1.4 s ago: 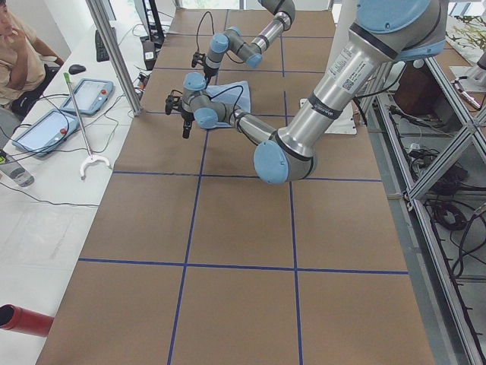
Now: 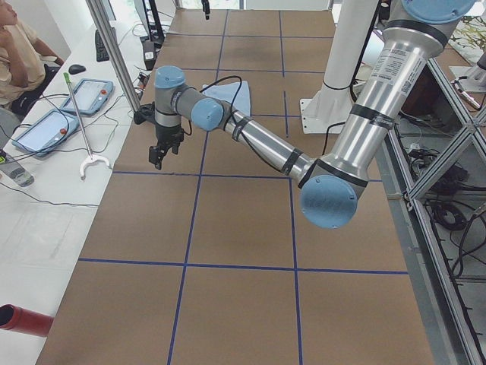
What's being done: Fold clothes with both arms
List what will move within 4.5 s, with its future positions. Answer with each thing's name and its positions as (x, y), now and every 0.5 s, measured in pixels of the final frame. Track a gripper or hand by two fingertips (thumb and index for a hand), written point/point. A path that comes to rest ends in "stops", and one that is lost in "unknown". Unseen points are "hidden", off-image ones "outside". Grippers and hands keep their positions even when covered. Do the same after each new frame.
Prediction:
human hand on the left: (1, 33)/(8, 28) (2, 30)/(10, 26) (3, 27)/(12, 24) (22, 43)/(30, 42) (46, 63)/(52, 65) (55, 71)/(60, 74) stops
human hand on the right: (58, 64)/(63, 65) (58, 64)/(63, 65) (58, 64)/(63, 65) (42, 45)/(42, 48) (21, 22)/(16, 27) (13, 14)/(6, 19) stops
robot's left gripper: (160, 167)/(175, 153) (167, 219)/(181, 197) (209, 257)/(217, 230) (222, 257)/(227, 229) (218, 261)/(224, 234) (218, 264)/(226, 238) stops
robot's right gripper: (208, 21)/(205, 14) (231, 7)/(229, 0) (240, 3)/outside stops

